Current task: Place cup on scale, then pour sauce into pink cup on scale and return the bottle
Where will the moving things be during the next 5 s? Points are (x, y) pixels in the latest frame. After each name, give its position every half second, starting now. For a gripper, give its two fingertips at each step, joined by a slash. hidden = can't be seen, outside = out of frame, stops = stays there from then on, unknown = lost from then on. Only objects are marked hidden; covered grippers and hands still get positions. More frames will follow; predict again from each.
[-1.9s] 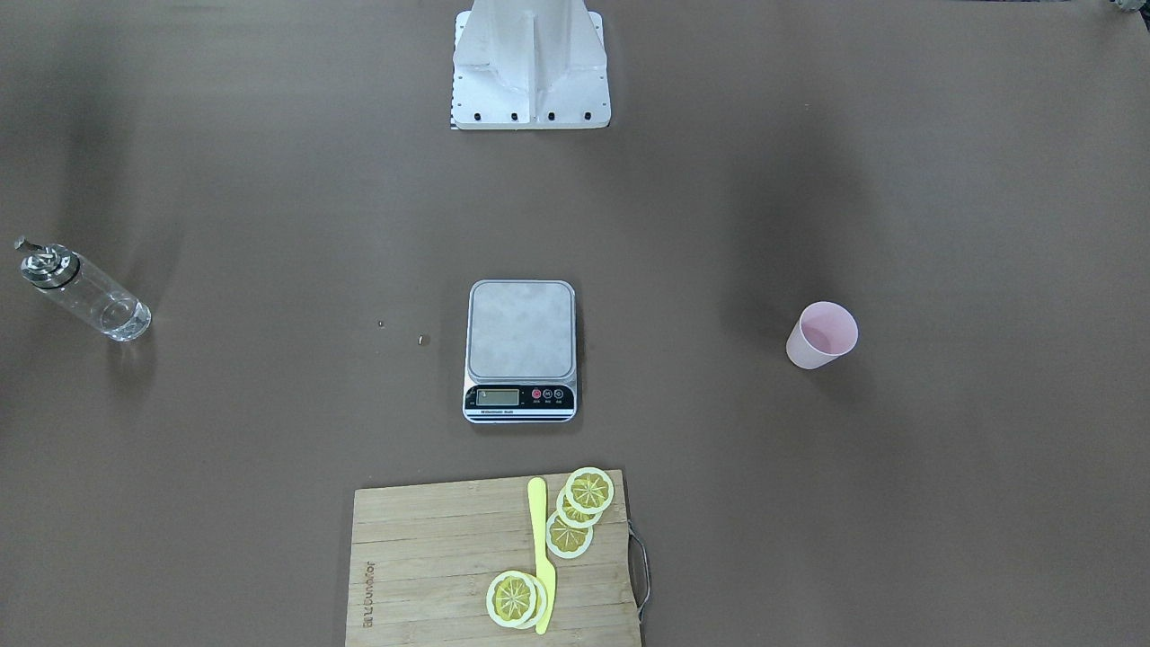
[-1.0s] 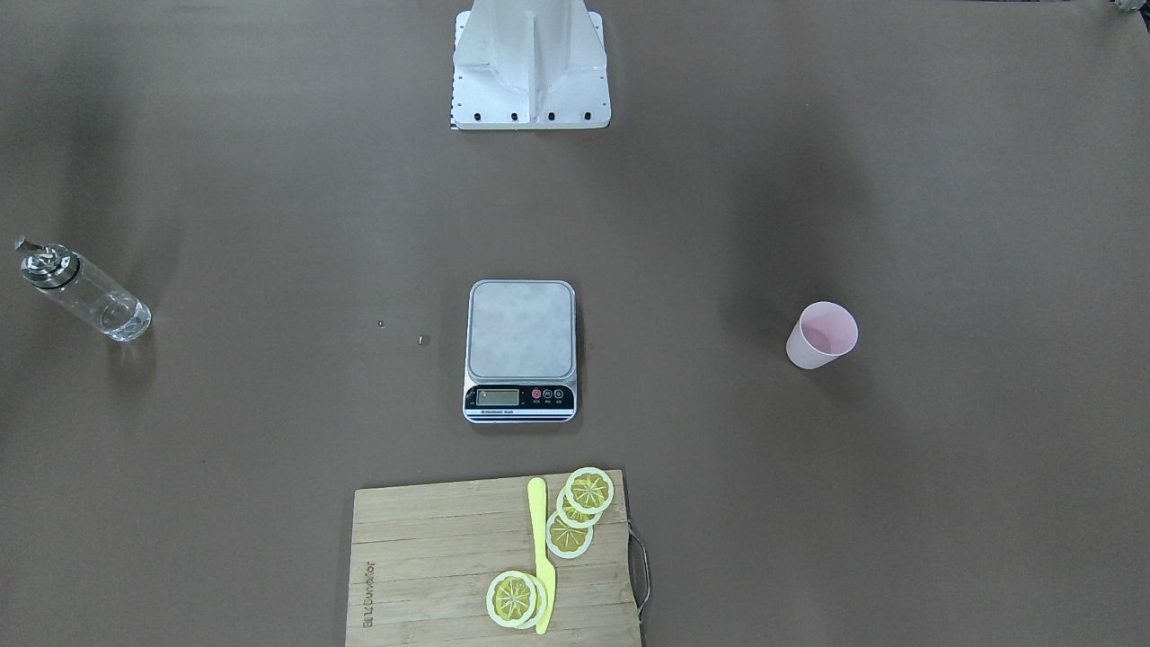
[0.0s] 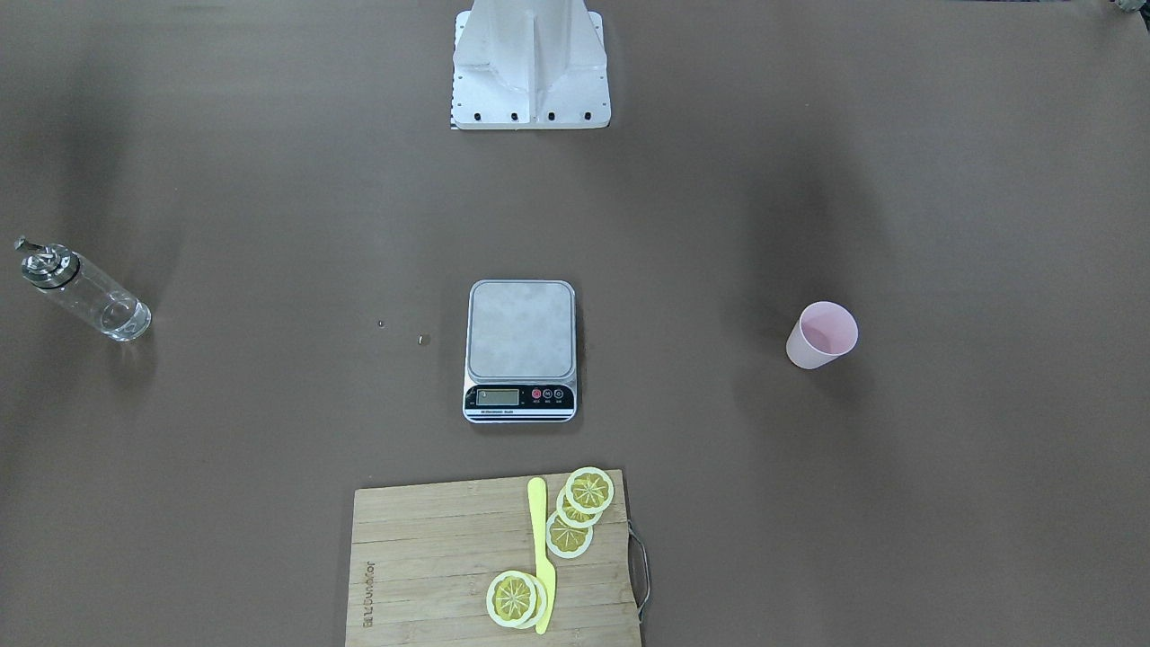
pink plastic cup: (821, 334) (821, 334) (821, 334) (821, 334) (821, 334) (821, 334) (820, 334) (813, 334) (782, 329) (712, 318) (642, 307)
right gripper: outside outside (902, 302)/(976, 323) (884, 310)/(951, 329) (851, 326)/(903, 341) (840, 334)/(876, 345) (844, 338)/(863, 344) (841, 338)/(850, 342) (811, 332)/(820, 336) (741, 321)/(750, 325) (671, 309)/(680, 313)

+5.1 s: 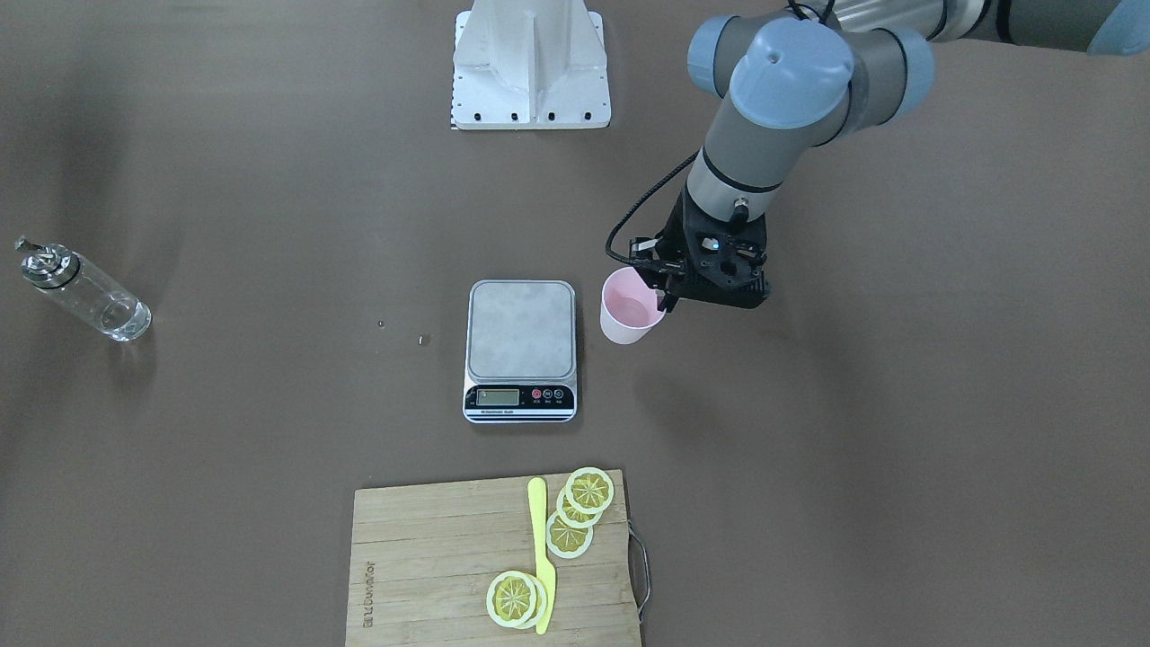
pink plastic cup: (631, 306) (589, 308) (548, 311) (527, 313) stops
right gripper: (659, 307)/(668, 311) (617, 309)/(626, 312) (574, 312)/(583, 314) (552, 313)/(560, 315) (549, 313)/(556, 315) (543, 310)/(563, 314) (527, 303)/(585, 311) (601, 296)/(686, 311) (744, 291)/(836, 315) outside outside

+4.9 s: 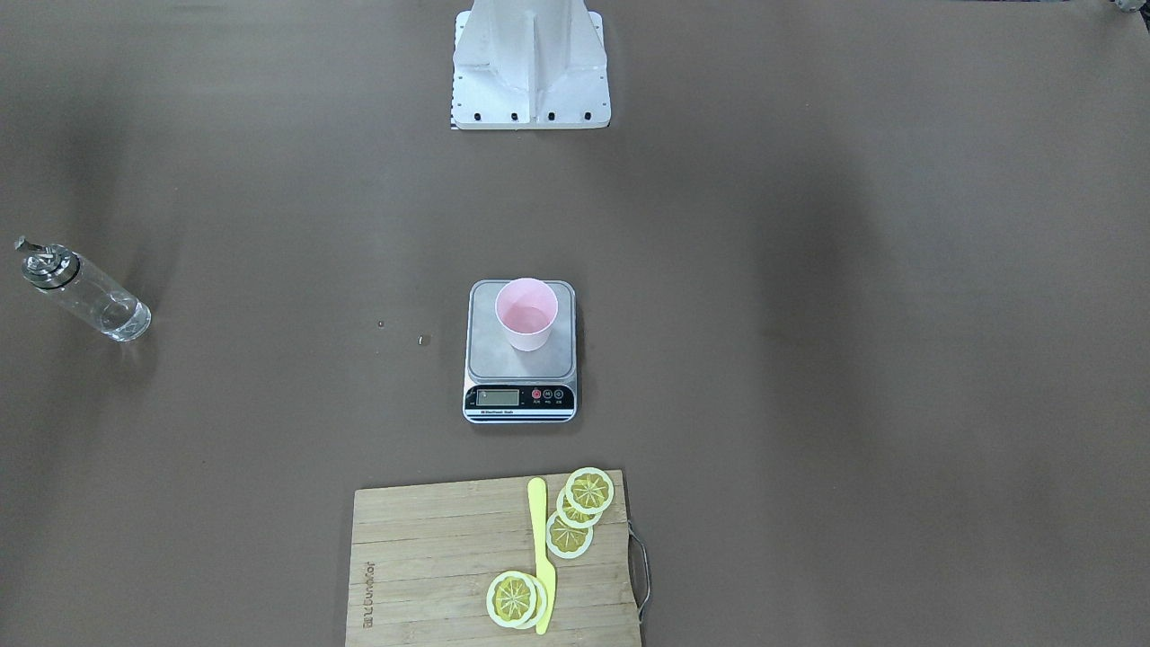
left gripper: outside outside (0, 183)/(38, 176) (4, 195)/(50, 188) (11, 217)/(73, 212) (18, 239)/(96, 236) (29, 256)/(110, 252) (42, 270)/(123, 265) (52, 280)/(132, 275) (60, 290)/(139, 285) (63, 298)/(142, 293)

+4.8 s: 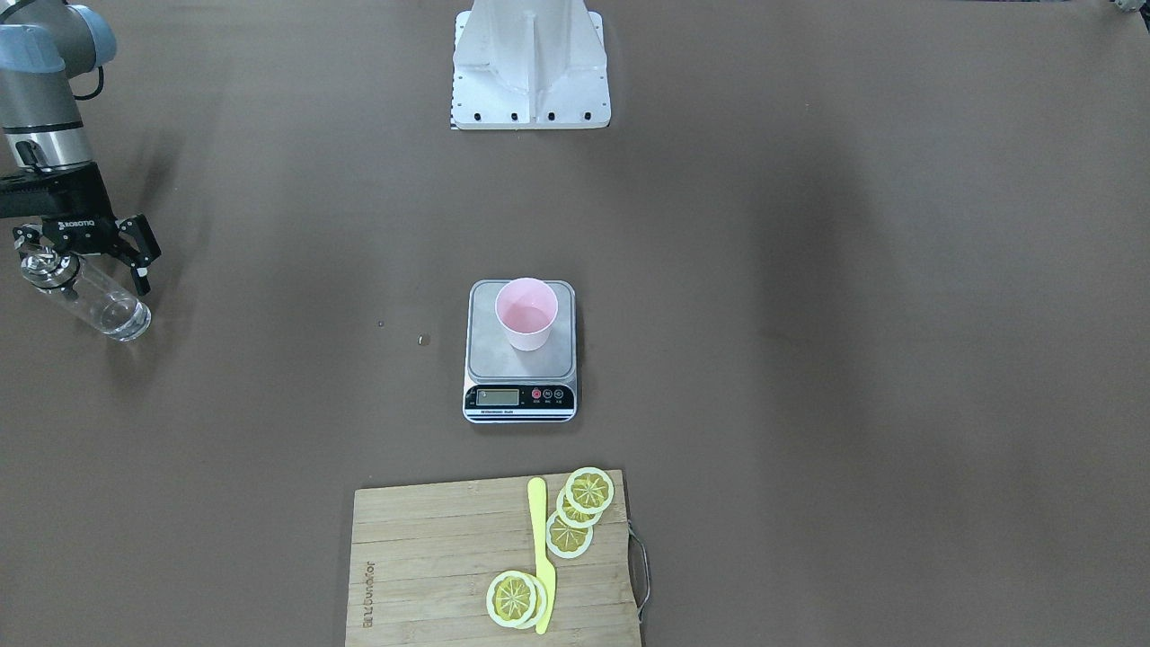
clear glass sauce bottle with metal spout: (88, 295) (88, 295) (88, 295) (88, 295) (89, 295) (90, 295) (92, 295) (94, 295) (104, 295) (120, 296) (135, 296)
left gripper: (65, 297)/(144, 291) (60, 301)/(140, 296) (59, 305)/(140, 299) (65, 309)/(144, 302) (70, 312)/(140, 306) (76, 315)/(137, 309) (79, 316)/(140, 310) (81, 318)/(143, 311) (90, 319)/(152, 312) (102, 320)/(165, 314) (115, 321)/(179, 316)

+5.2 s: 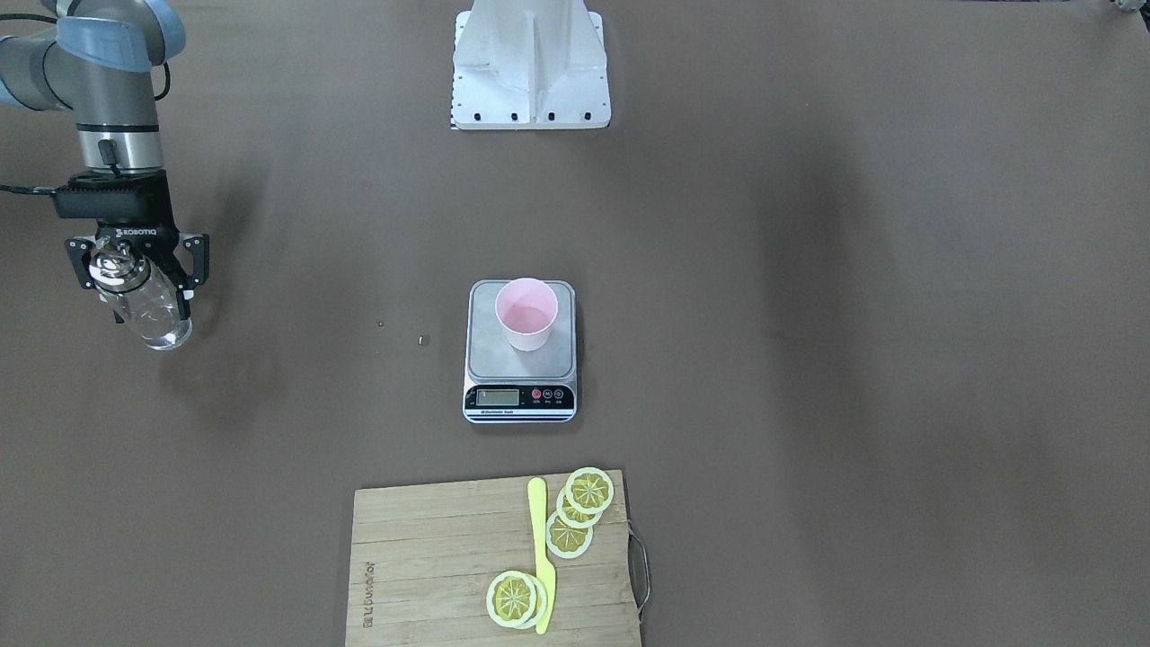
clear glass sauce bottle with metal spout: (142, 297) (191, 300) (239, 304) (291, 295) (340, 279) (362, 284) (375, 284) (377, 280) (380, 275) (383, 271) (386, 267)
left gripper: (120, 322)/(185, 316) (163, 322)/(228, 322) (206, 323)/(271, 328) (251, 309)/(313, 321) (293, 286)/(349, 305) (317, 285)/(362, 303) (330, 280)/(367, 298) (331, 271)/(363, 291) (333, 263)/(359, 284) (336, 256)/(359, 278) (340, 250)/(361, 273)

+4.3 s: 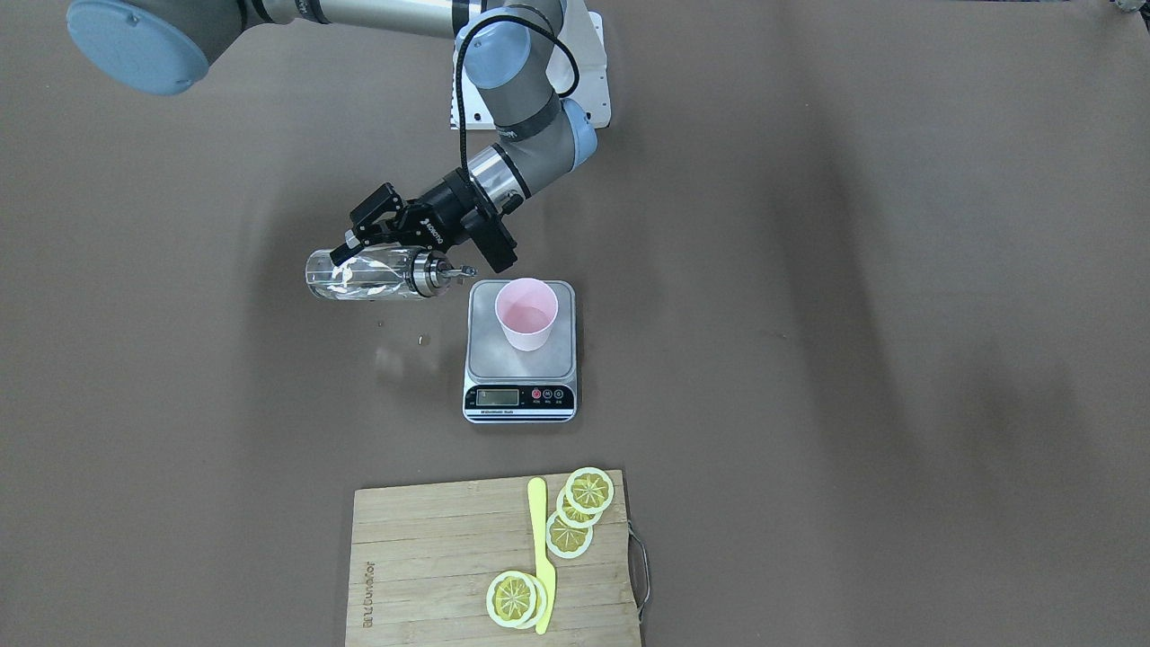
clear glass sauce bottle with metal spout: (381, 273) (384, 269) (388, 265) (392, 261) (389, 253) (390, 252) (392, 253) (393, 251) (390, 246) stops
left gripper: (334, 259)/(358, 280) (338, 253)/(360, 276) (343, 247)/(362, 271) (347, 241)/(365, 266) (345, 231)/(362, 258) (348, 229)/(363, 257) (352, 229)/(365, 257) (353, 226)/(366, 255) (352, 220)/(364, 250) (351, 214)/(361, 245) (349, 210)/(359, 241)

